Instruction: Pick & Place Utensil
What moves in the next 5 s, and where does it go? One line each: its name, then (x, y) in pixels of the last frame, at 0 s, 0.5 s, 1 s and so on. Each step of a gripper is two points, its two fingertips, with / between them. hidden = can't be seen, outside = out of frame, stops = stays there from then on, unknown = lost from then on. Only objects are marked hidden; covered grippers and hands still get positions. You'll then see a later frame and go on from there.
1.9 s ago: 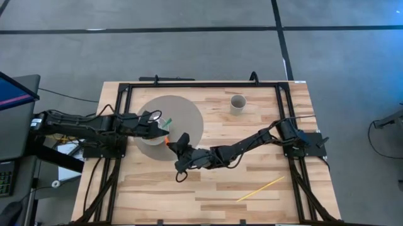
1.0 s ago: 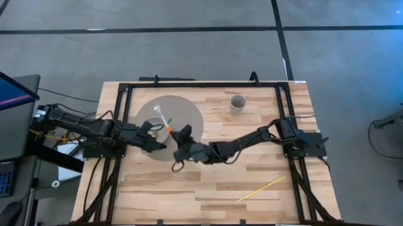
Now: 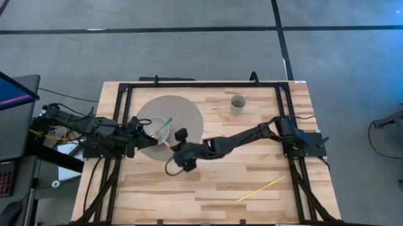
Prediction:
gray cup: (237, 104) (237, 104) (237, 104) (237, 104) (237, 104) (237, 104) (237, 104) (237, 104) hidden hidden (185, 107)
robot's left gripper: (158, 142)/(158, 143) (161, 144)/(161, 145) (162, 138)/(162, 140) (163, 132)/(164, 133) stops
robot's right gripper: (171, 147)/(171, 147) (170, 144)/(169, 141) (169, 145)/(169, 141) (202, 139)/(201, 136) (230, 113)/(231, 109) (231, 106)/(233, 104) (229, 109)/(231, 107) (229, 109)/(229, 108) (200, 111)/(200, 110) (184, 113)/(184, 113) (181, 115)/(182, 112)

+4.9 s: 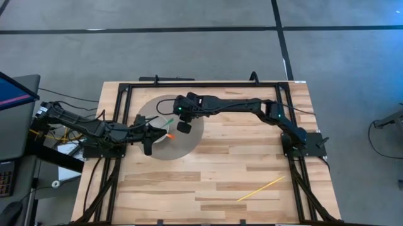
yellow straw: (260, 189) (260, 189) (260, 189) (260, 189) (260, 189) (260, 189) (260, 189) hidden (206, 121) (192, 104) (183, 94)
robot's right gripper: (181, 115)/(182, 112) (185, 111)/(186, 107) (224, 124)/(226, 120) (258, 165)/(259, 160) (249, 198)/(246, 194) (242, 204)/(239, 200) (239, 200)/(238, 197) (233, 196)/(233, 196) (199, 137)/(199, 137) (191, 93)/(191, 93) (181, 77)/(181, 77)

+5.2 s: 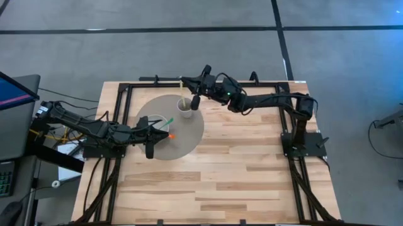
yellow straw: (183, 94) (183, 98) (185, 102) (188, 105) stops
robot's left gripper: (168, 134)/(169, 135) (168, 134)/(169, 135) (169, 135)/(170, 136) (166, 128)/(167, 130) (149, 123)/(149, 124) (155, 130)/(155, 131) stops
robot's right gripper: (181, 77)/(181, 77) (181, 83)/(182, 81) (181, 92)/(184, 85) (224, 121)/(223, 115) (249, 127)/(249, 122) (259, 130)/(258, 125) (253, 135)/(253, 130) stops

